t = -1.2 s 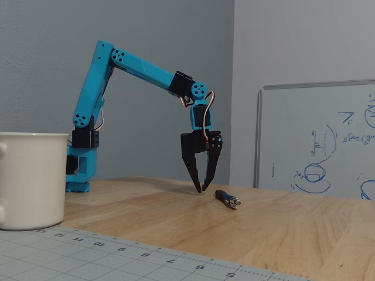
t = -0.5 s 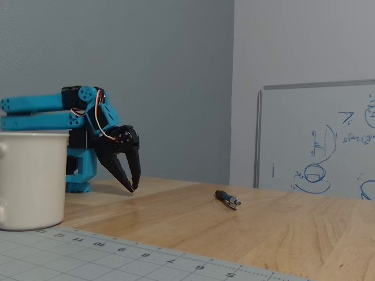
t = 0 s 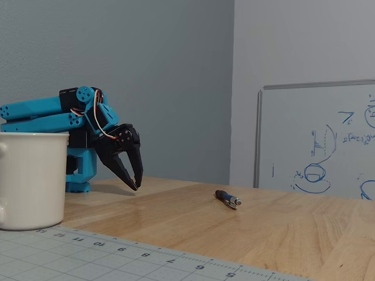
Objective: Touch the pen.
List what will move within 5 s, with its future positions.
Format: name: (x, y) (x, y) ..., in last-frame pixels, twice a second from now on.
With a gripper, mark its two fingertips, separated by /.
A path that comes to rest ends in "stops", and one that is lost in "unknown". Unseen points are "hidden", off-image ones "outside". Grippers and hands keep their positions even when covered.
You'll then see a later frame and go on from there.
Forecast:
blue pen: (228, 199) (228, 199) (228, 199) (228, 199) (228, 199) (228, 199) (216, 198) (193, 197) stops
gripper: (135, 190)/(138, 187) (138, 180)/(141, 177) (168, 148)/(171, 145) (199, 176)/(203, 174) (214, 186)/(218, 184) (225, 192)/(229, 189) (230, 197)/(234, 194) (225, 200)/(229, 198) (213, 196)/(217, 194) (201, 193)/(205, 191) (191, 190)/(196, 188)

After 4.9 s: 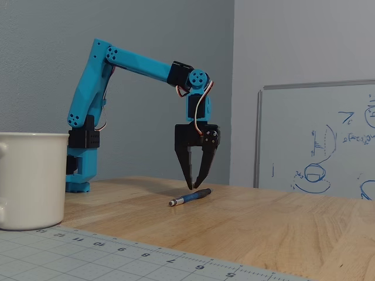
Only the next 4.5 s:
blue pen: (190, 197) (190, 197) (190, 197) (195, 198) (200, 199) (206, 199) (210, 200) (214, 200) stops
gripper: (191, 190)/(196, 188) (191, 190)/(196, 188) (191, 190)/(196, 188) (188, 194)/(193, 192) (186, 197)/(191, 196) (186, 199)/(191, 198) (194, 200)/(199, 198) (204, 201)/(208, 199) (206, 201)/(210, 199) (207, 200)/(211, 198)

